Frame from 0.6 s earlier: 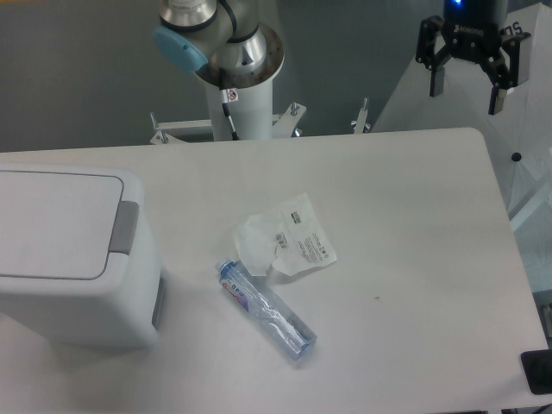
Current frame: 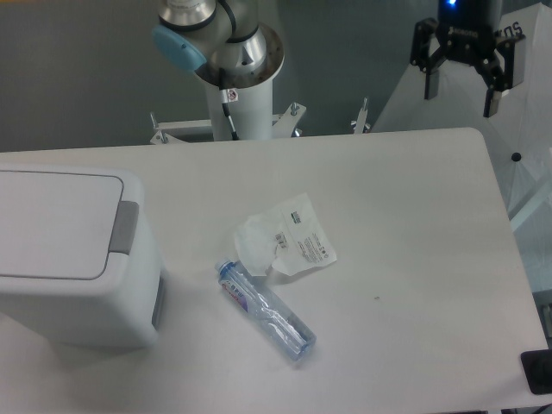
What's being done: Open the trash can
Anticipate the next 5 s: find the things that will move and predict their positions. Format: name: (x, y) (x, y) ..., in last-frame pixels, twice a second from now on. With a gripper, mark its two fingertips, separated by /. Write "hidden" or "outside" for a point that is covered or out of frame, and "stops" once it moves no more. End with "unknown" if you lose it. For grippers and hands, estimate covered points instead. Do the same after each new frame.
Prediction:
gripper: (490, 112)/(434, 97) (450, 150)/(387, 138) (405, 167)/(338, 159) (333, 205)/(265, 201) (261, 227)/(192, 222) (231, 230)/(162, 223) (209, 236)/(142, 228) (201, 239)/(135, 229) (199, 242)/(134, 232) stops

